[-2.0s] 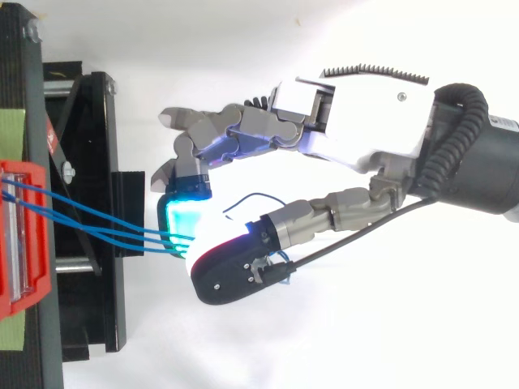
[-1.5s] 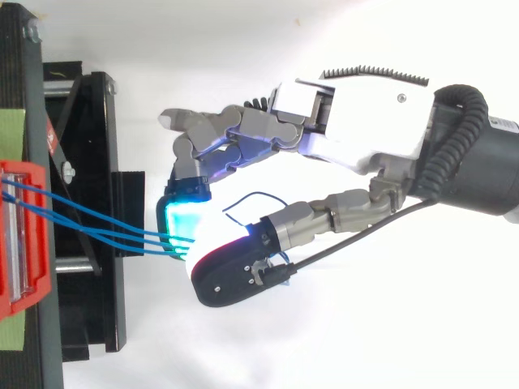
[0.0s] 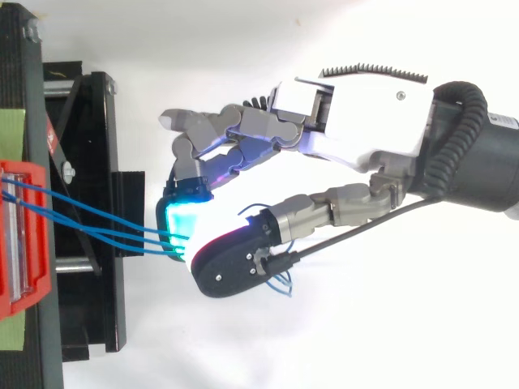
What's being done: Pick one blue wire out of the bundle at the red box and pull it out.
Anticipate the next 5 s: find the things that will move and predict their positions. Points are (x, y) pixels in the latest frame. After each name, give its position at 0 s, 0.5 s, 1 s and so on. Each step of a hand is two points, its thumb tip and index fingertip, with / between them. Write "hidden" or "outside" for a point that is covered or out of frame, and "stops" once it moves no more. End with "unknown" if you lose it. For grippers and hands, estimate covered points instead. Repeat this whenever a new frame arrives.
five-fingered robot hand: (192, 271)/(186, 259) (203, 296)/(188, 267) (201, 296)/(192, 269) (200, 292)/(192, 267) (198, 286)/(190, 263) (195, 279)/(187, 259) (193, 275)/(186, 257) (194, 278)/(189, 260) (196, 283)/(191, 262) (199, 288)/(192, 263) (200, 290)/(195, 260)

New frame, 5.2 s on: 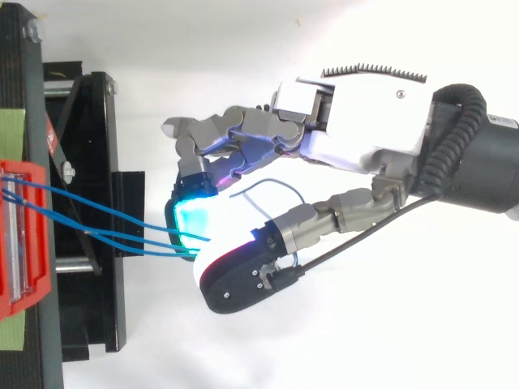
blue wire: (158, 229) (158, 220) (158, 230) (158, 229) (158, 229) (158, 229) (158, 227) (158, 233) (158, 239) (158, 227) (158, 226)
blue wire: (149, 253) (148, 242) (145, 248) (143, 245) (144, 250) (145, 253) (144, 248) (143, 251) (143, 254) (144, 246) (146, 245)
five-fingered robot hand: (200, 289)/(196, 259) (193, 275)/(191, 253) (194, 281)/(183, 256) (191, 273)/(177, 252) (193, 282)/(183, 258) (195, 288)/(187, 261) (191, 279)/(182, 257) (192, 281)/(178, 259) (192, 282)/(174, 260) (188, 271)/(178, 255) (194, 277)/(184, 255)

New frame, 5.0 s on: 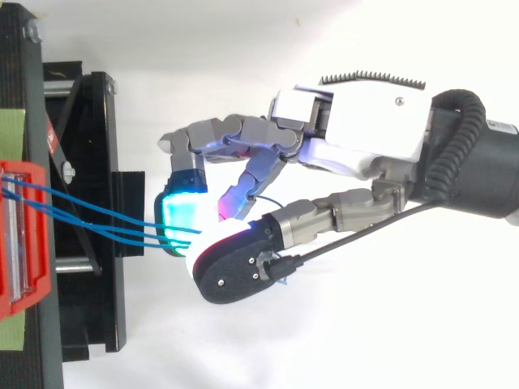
blue wire: (158, 226) (158, 234) (158, 237) (158, 237) (158, 233) (158, 237) (158, 240) (158, 239) (159, 239) stops
blue wire: (150, 236) (150, 243) (150, 246) (150, 247) (150, 247) (148, 248) (148, 250) (148, 252) (141, 244) (122, 221) (122, 224)
blue wire: (146, 245) (146, 253) (146, 256) (144, 259) (144, 259) (143, 260) (71, 241) (100, 256) (87, 251) stops
five-fingered robot hand: (194, 277)/(184, 255) (196, 288)/(187, 263) (197, 292)/(186, 265) (198, 295)/(185, 266) (197, 294)/(187, 267) (196, 293)/(185, 267) (196, 294)/(185, 267) (198, 296)/(186, 268) (200, 298)/(188, 270) (200, 299)/(191, 271) (196, 290)/(190, 270)

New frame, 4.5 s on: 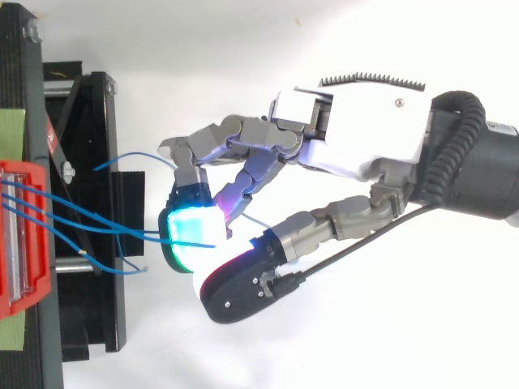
blue wire: (162, 241) (163, 239) (165, 237) (165, 238) (165, 238) (165, 238) (165, 238) (167, 238) (168, 239) (168, 229) (166, 226)
five-fingered robot hand: (200, 299)/(191, 271) (196, 290)/(190, 270) (192, 281)/(190, 270) (195, 286)/(190, 270) (197, 291)/(191, 270) (200, 296)/(191, 271) (193, 284)/(191, 271) (193, 286)/(194, 270) (194, 288)/(195, 268) (195, 276)/(196, 258) (202, 286)/(193, 257)

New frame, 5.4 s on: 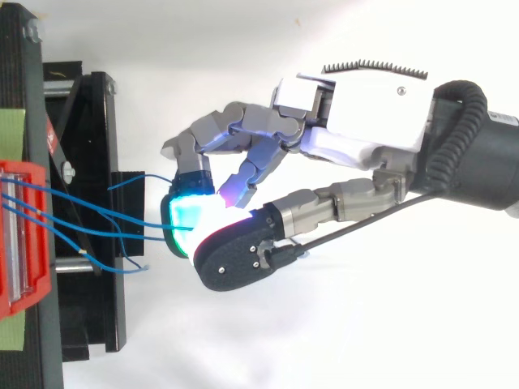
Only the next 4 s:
robot's hand: (235, 250) (237, 251) (239, 252) (237, 252) (211, 234) (208, 232) stops

